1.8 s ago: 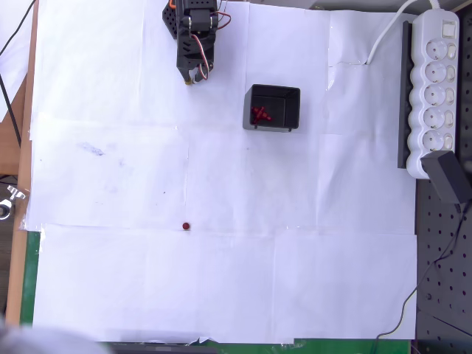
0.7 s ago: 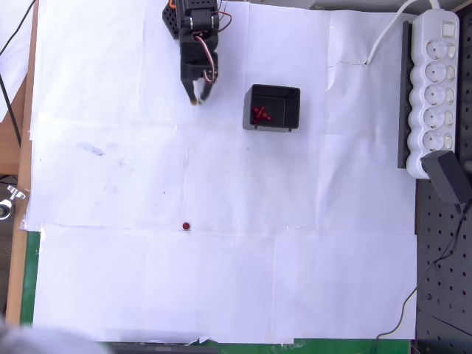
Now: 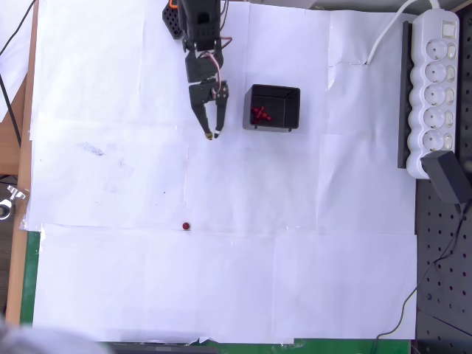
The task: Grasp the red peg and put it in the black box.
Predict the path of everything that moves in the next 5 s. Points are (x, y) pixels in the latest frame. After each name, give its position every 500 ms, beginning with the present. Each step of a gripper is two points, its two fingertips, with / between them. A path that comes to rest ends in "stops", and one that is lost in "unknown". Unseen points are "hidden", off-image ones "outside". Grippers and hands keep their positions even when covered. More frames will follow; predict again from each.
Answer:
black robot gripper: (209, 138)/(216, 137) (214, 167)/(220, 166) (214, 190)/(224, 189) (201, 199)/(225, 196) (179, 201)/(222, 193) (175, 214)/(219, 206) (170, 220)/(215, 214) (169, 224)/(213, 220) (170, 226)/(214, 221) (173, 225)/(217, 220) (173, 225)/(211, 222)

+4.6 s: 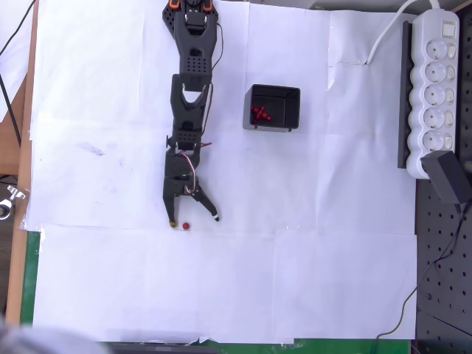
red peg: (186, 226) (186, 226) (186, 226) (184, 226) (179, 225) (178, 197) (202, 161) (241, 131) (272, 108) (266, 111) (260, 113)
black robot gripper: (173, 225)/(218, 220) (173, 225)/(209, 223) (173, 225)/(201, 226) (173, 226)/(191, 228) (173, 225)/(184, 227) (173, 197)/(183, 198) (196, 161)/(207, 161) (236, 132)/(246, 131) (268, 109)/(281, 108) (267, 109)/(297, 111) (267, 110)/(312, 114)

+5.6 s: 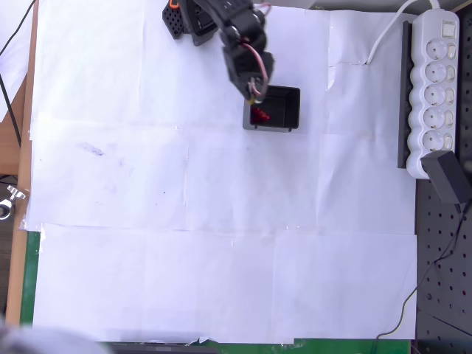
black robot gripper: (251, 101)/(258, 100) (206, 119)/(212, 119) (192, 111)/(198, 111) (186, 93)/(195, 93) (186, 83)/(207, 84) stops

